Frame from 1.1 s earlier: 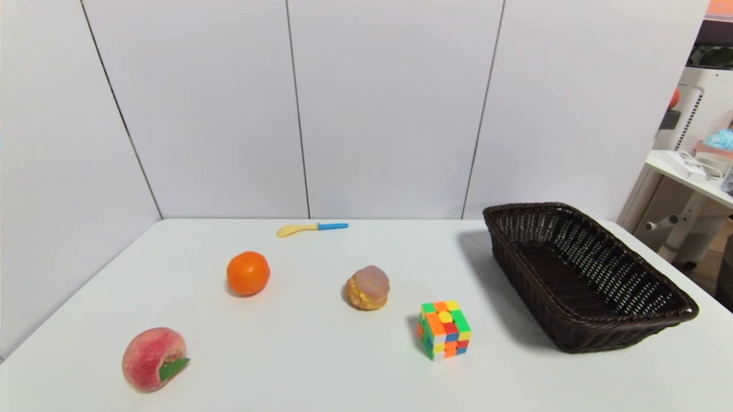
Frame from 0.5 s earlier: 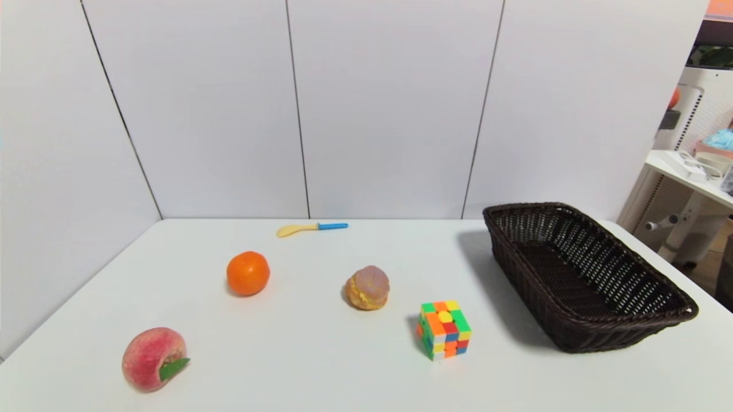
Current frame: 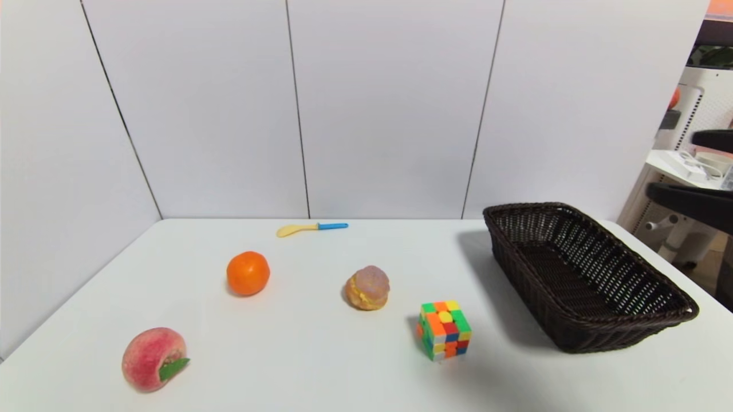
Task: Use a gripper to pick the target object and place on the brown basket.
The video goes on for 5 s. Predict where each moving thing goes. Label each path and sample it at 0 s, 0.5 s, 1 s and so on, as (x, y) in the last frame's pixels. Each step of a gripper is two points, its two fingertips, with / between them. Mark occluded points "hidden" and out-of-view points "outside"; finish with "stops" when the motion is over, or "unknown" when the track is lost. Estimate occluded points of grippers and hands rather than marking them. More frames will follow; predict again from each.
cream puff pastry: (368, 287) (368, 287) (368, 287) (368, 287) (369, 280) (370, 273) (438, 237) (537, 192) (582, 215) (585, 236) (568, 268)
black robot gripper: (646, 190)/(692, 138) (440, 222)/(475, 184) (379, 258)/(404, 226) (354, 294)/(377, 264) (357, 291)/(377, 263) (361, 287)/(377, 261) (427, 250)/(443, 227) (522, 202)/(538, 182) (567, 219)/(584, 198) (574, 228)/(603, 199) (613, 271)/(656, 244)

